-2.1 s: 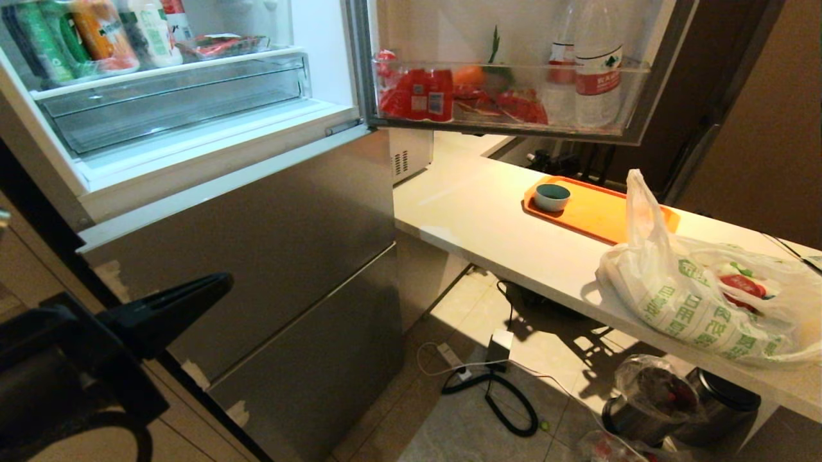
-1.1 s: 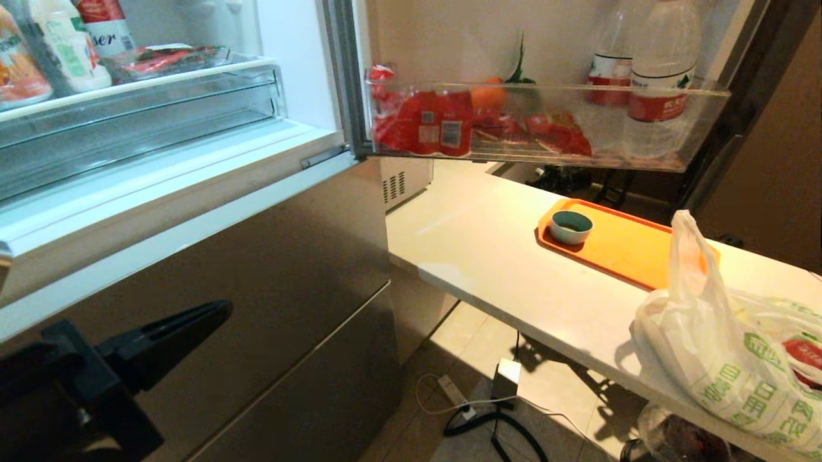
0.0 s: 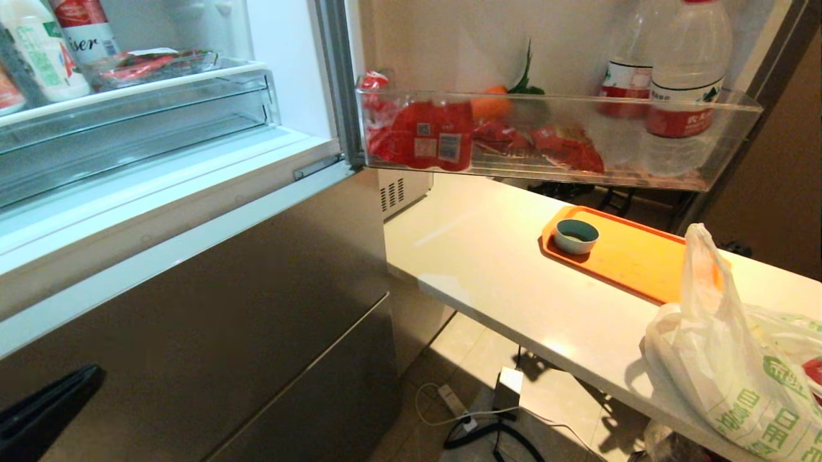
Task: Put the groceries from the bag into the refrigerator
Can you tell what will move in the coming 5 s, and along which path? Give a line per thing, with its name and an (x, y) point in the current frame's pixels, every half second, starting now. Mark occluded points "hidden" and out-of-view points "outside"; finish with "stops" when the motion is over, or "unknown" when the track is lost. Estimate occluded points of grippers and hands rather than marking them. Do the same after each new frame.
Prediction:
robot's left gripper: (61, 384) outside outside outside stops

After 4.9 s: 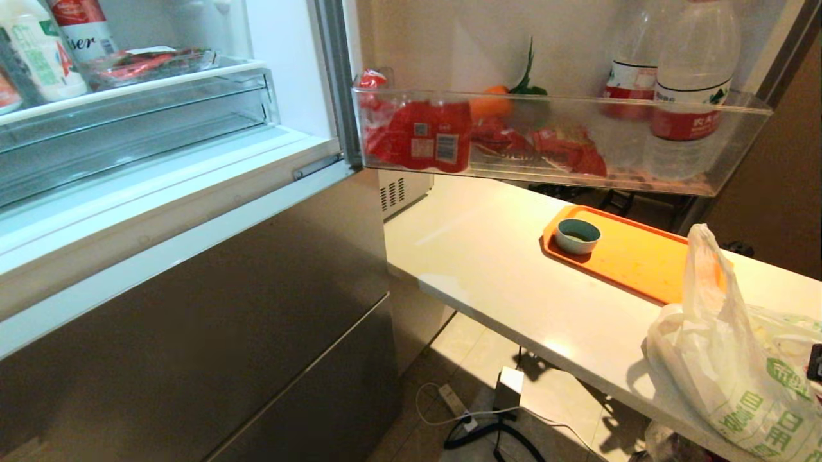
robot's right gripper: outside outside outside outside outside outside outside (798, 339) (789, 347) (816, 366) outside

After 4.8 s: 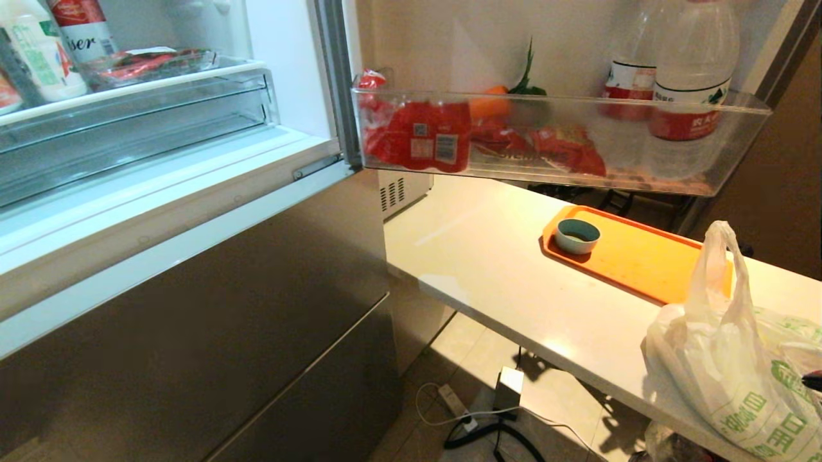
robot's right gripper: outside outside outside outside (820, 390) outside outside outside outside outside outside

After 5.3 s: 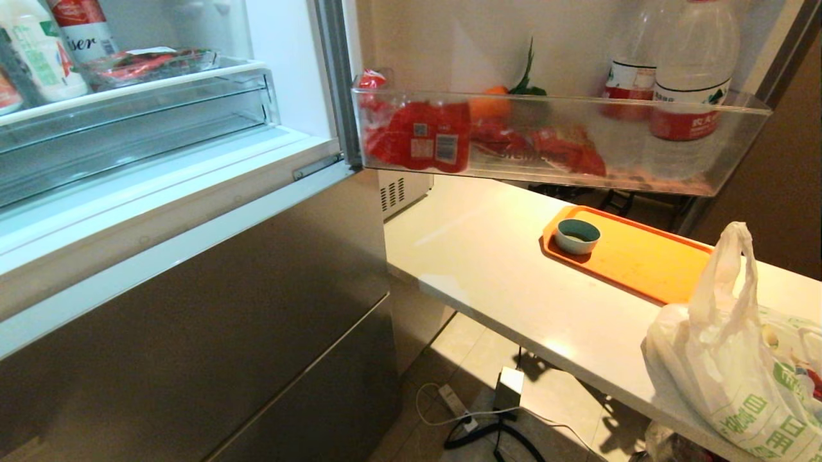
iced tea bottle with red and blue label: (817, 382) (816, 381) (815, 380) (812, 378) (809, 377) (805, 375) (806, 375) (807, 373) (809, 362) (808, 342) (805, 324)
robot's right gripper: outside outside outside outside outside (808, 375) (805, 377) (811, 372) outside outside outside

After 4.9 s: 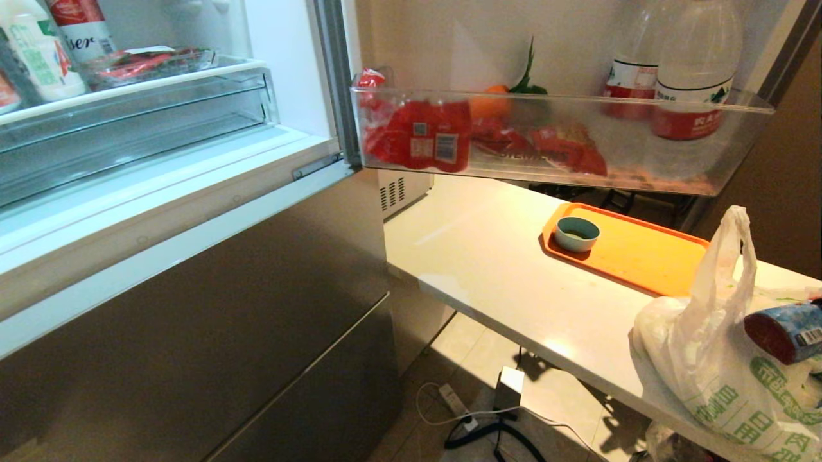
iced tea bottle with red and blue label: (807, 326) (793, 309) (780, 290) (790, 305) (806, 365) (804, 377) (797, 355) (790, 352) (757, 352) (729, 351) (720, 347)
robot's right gripper: outside outside outside outside outside outside outside outside (790, 332) (764, 348) (747, 339)

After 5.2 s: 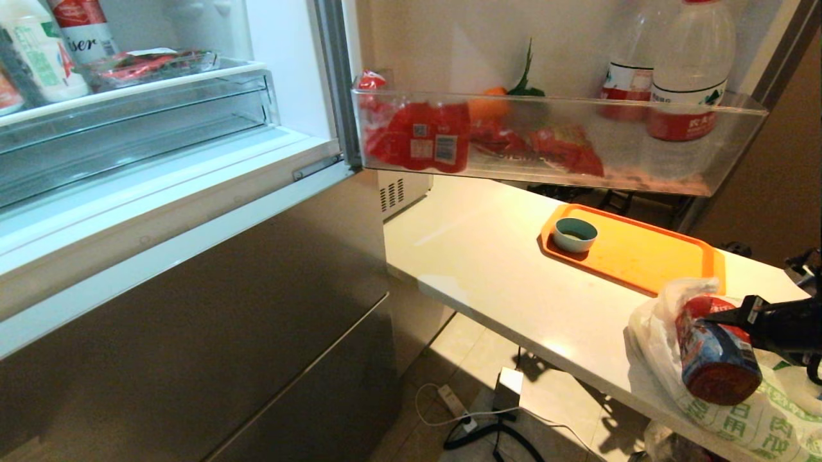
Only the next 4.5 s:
iced tea bottle with red and blue label: (717, 345) (716, 333) (712, 323) (703, 318) (706, 323) (708, 326) (706, 327) (707, 325) (721, 325) (753, 330)
robot's right gripper: (741, 331) (738, 317) (751, 304) (736, 300) (737, 306) (733, 311) (718, 313) (719, 312) (741, 311) (780, 312)

